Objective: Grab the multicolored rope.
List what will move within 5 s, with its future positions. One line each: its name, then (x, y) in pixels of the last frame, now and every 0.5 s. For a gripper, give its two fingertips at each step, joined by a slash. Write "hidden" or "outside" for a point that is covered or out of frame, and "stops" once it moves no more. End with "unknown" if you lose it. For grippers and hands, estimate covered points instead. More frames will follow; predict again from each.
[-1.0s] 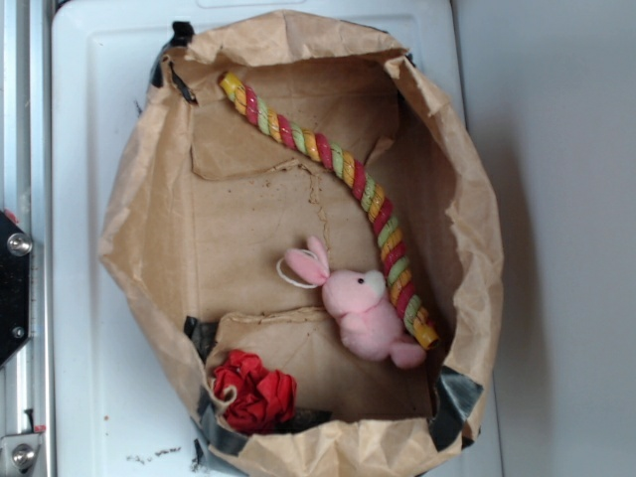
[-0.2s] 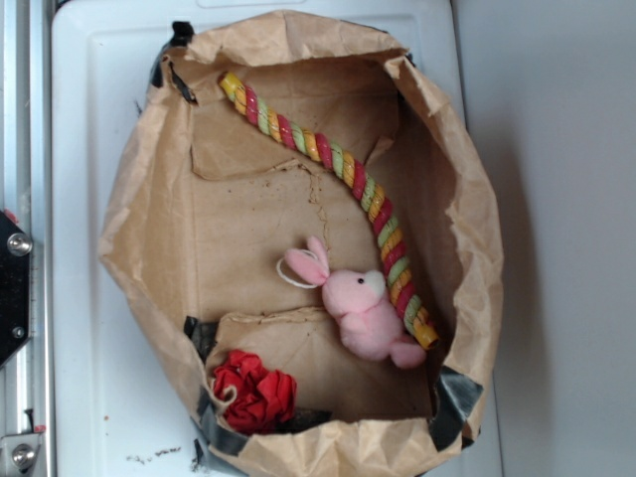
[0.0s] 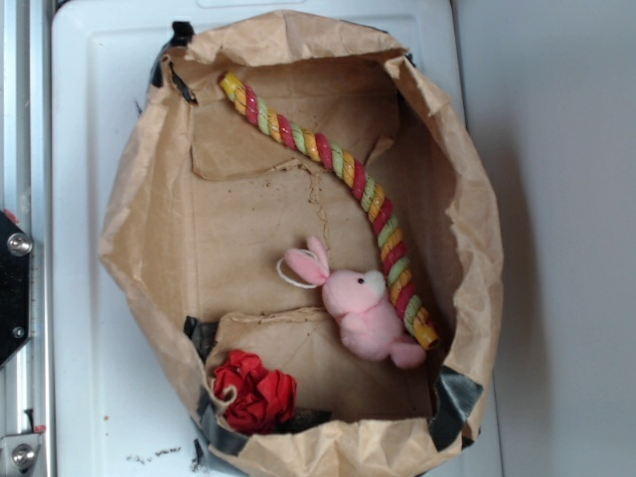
black robot gripper: outside outside (204, 204)/(164, 298) (328, 183)/(288, 269) (363, 179)/(323, 253) (359, 161)/(319, 232) (356, 143)/(316, 211) (356, 130)/(316, 194) (373, 134)/(333, 194) (368, 138)/(333, 194) (353, 144)/(323, 194)

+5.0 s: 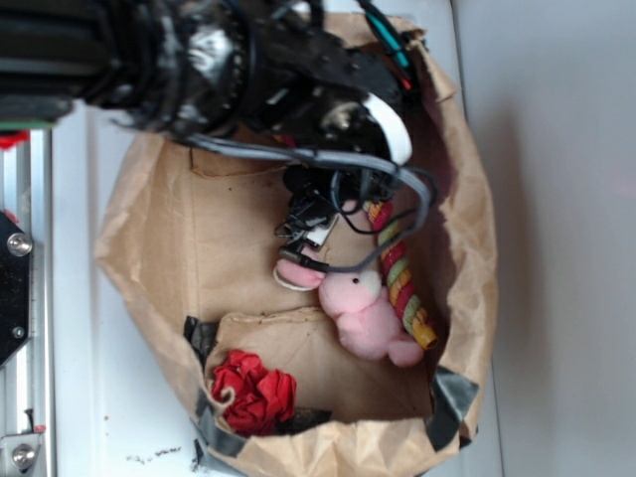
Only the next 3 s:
multicolored twisted rope: (349, 180) (346, 187) (337, 200) (327, 208) (340, 170) (297, 189) (270, 237)
black robot gripper: (353, 144)/(323, 194) (341, 161)/(319, 193) (330, 179)/(312, 204) (322, 189)/(304, 214) (330, 146)/(311, 173) (288, 164)/(264, 195) (258, 211)/(235, 246)

